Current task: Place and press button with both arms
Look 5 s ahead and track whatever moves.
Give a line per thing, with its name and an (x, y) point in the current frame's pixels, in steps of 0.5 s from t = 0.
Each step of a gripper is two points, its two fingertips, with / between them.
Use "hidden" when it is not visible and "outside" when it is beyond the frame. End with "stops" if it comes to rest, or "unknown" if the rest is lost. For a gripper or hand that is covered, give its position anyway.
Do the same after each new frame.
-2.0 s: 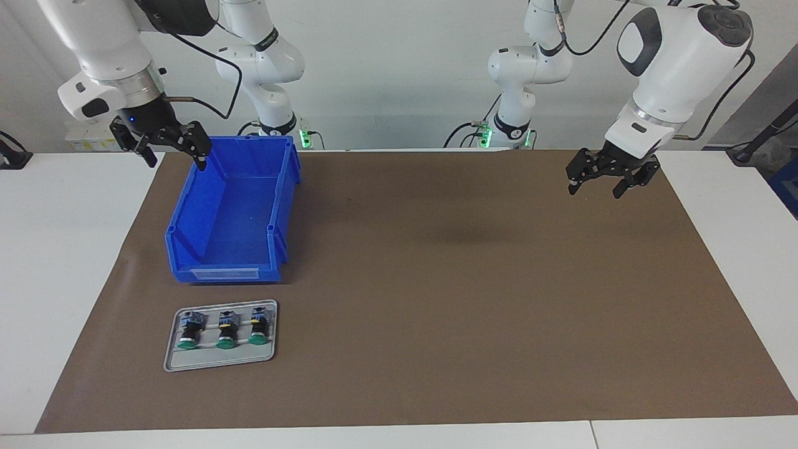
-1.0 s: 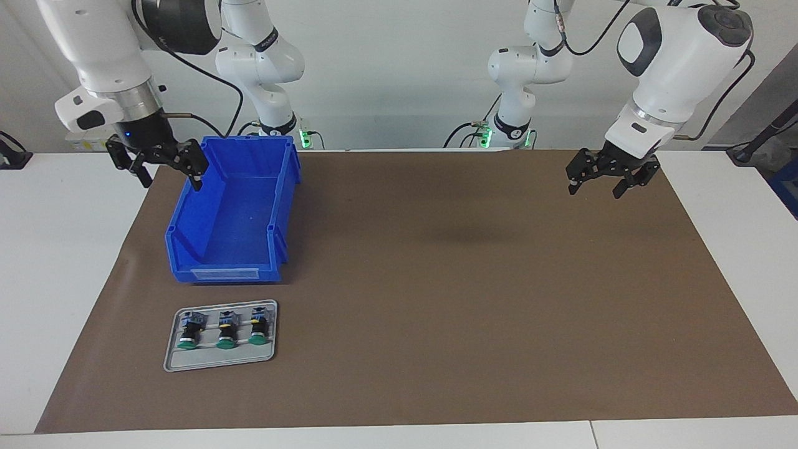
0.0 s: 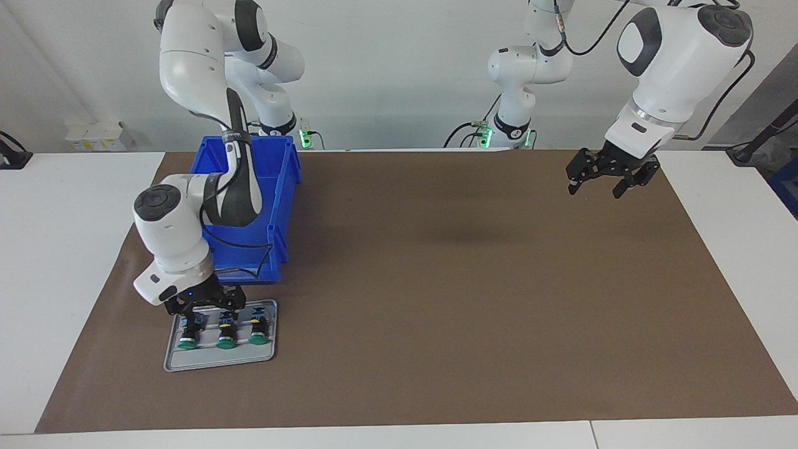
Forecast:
green-capped push button: (227, 331) (227, 331) (223, 334) (203, 331) (273, 289) (343, 262) (414, 251) (436, 252) stops
robot's left gripper: (575, 191)/(616, 194) (575, 191)/(616, 194) (575, 191)/(616, 194) (575, 191)/(616, 194) (575, 191)/(616, 194) (575, 191)/(616, 194) (575, 191)/(616, 194) (572, 190)/(614, 194) (568, 189)/(610, 193) (529, 187)/(572, 200) (460, 210)/(488, 234)
robot's right gripper: (196, 322)/(236, 319) (212, 328)/(237, 325) (219, 332)/(233, 331) (198, 321)/(210, 326) (276, 277)/(281, 288) (374, 250)/(376, 261) (432, 247)/(436, 256) (441, 249)/(443, 258) (437, 237)/(448, 260) (377, 230)/(396, 254) (251, 241)/(283, 261)

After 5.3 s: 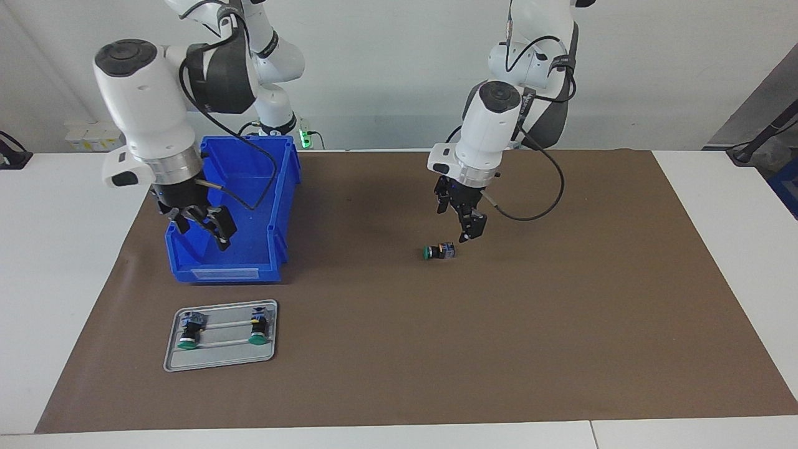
green-capped push button: (439, 252) (439, 252) (439, 252) (439, 252) (439, 252) (439, 253) (439, 255) (440, 256) (439, 261) (449, 265) (470, 268)
robot's left gripper: (441, 214)/(462, 240) (430, 225)/(444, 252) (433, 241)/(446, 265) (434, 247)/(446, 269) (431, 250)/(443, 270) (429, 251)/(439, 269) (432, 258)/(437, 267) (434, 260)/(440, 269) (430, 265)/(437, 274) (433, 269)/(442, 279) (459, 268)/(468, 279)
robot's right gripper: (186, 231)/(223, 246) (152, 180)/(192, 194) (152, 166)/(193, 176) (178, 171)/(224, 174) (172, 174)/(218, 177) (168, 172)/(213, 175) (173, 170)/(217, 173) stops

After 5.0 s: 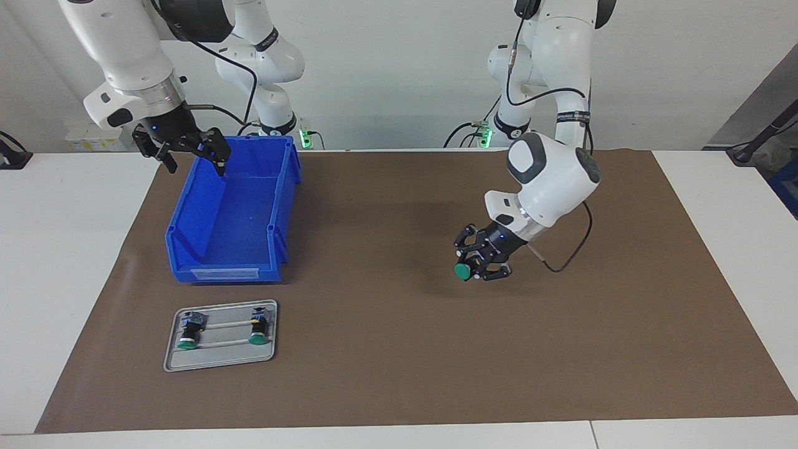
green-capped push button: (468, 268) (487, 266) (483, 254) (474, 240) (474, 230) (478, 227) (475, 225) (470, 223) stops
robot's left gripper: (456, 268)/(466, 279) (480, 263)/(487, 275) (471, 248)/(477, 261) (461, 236)/(467, 248) (465, 227)/(470, 238) (469, 225)/(474, 236) (464, 220)/(468, 231) (460, 219)/(464, 230) (458, 218)/(461, 228) (458, 215)/(463, 231) (456, 207)/(462, 228)

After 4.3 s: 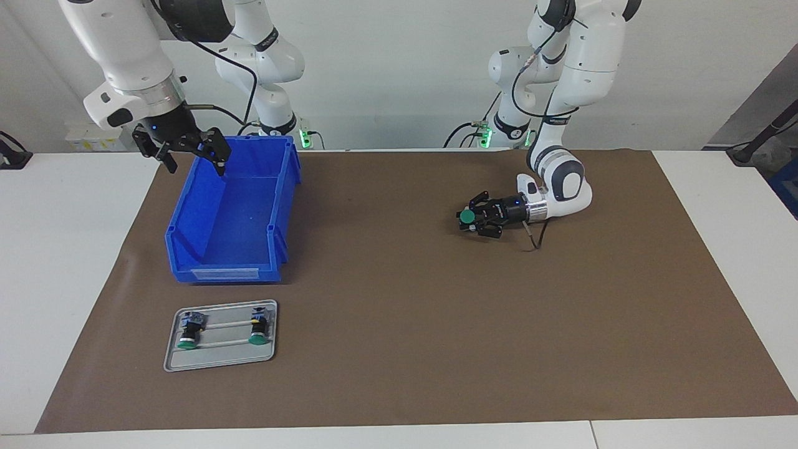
robot's left gripper: (458, 217)/(461, 228) (457, 213)/(463, 231) (457, 201)/(462, 223) (478, 205)/(482, 235) (487, 198)/(493, 231) (501, 183)/(519, 210) (500, 168)/(528, 178) (470, 182)/(479, 183) (472, 204)/(472, 204) (472, 207)/(472, 207) (472, 211)/(473, 211)

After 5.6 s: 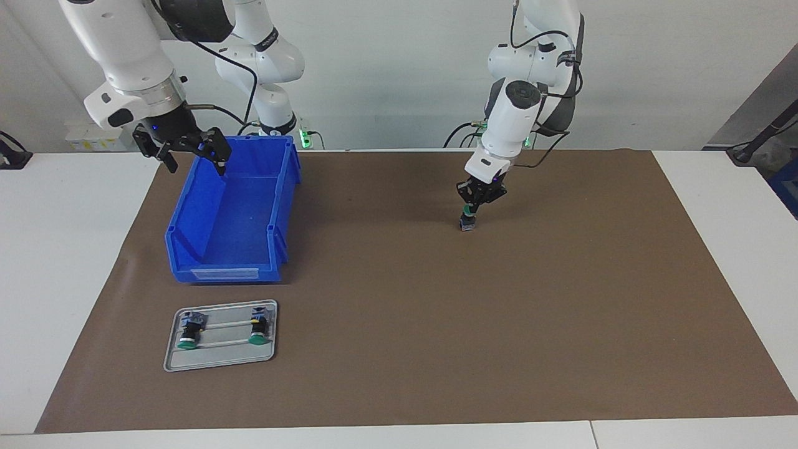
green-capped push button: (468, 218) (468, 218) (468, 218) (468, 218) (468, 218) (468, 218) (468, 218) (462, 220) (453, 224) (396, 224) (279, 227)
robot's left gripper: (472, 211)/(472, 211) (536, 213)/(536, 213) (615, 168)/(620, 168) (589, 165)/(609, 165) (575, 180)/(617, 179) (590, 181)/(631, 178) (594, 180)/(635, 179) (605, 180)/(647, 179) stops
robot's right gripper: (176, 169)/(221, 172) (194, 171)/(239, 172) (319, 178)/(360, 180) (433, 186)/(469, 187) (445, 212)/(478, 212) (452, 215)/(484, 214) (452, 218)/(484, 215) (454, 222)/(475, 219) (458, 225)/(472, 223) (383, 225)/(401, 225) (250, 228)/(268, 229)

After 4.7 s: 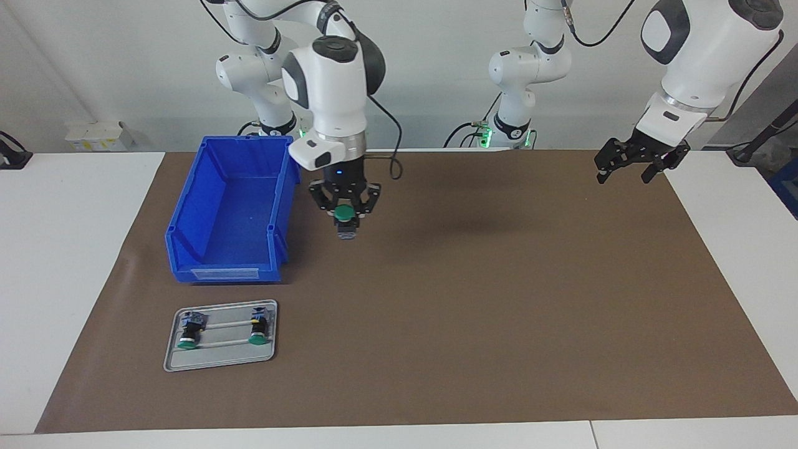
green-capped push button: (345, 222) (241, 231) (233, 234) (241, 236) stops
robot's right gripper: (333, 224)/(351, 225) (226, 231)/(243, 231) (231, 234)/(246, 234) (235, 238)/(252, 238) (204, 221)/(241, 222) (171, 183)/(213, 187) (147, 139)/(193, 146) (155, 159)/(201, 166) (178, 164)/(224, 169) (176, 164)/(221, 167) (164, 164)/(210, 167)

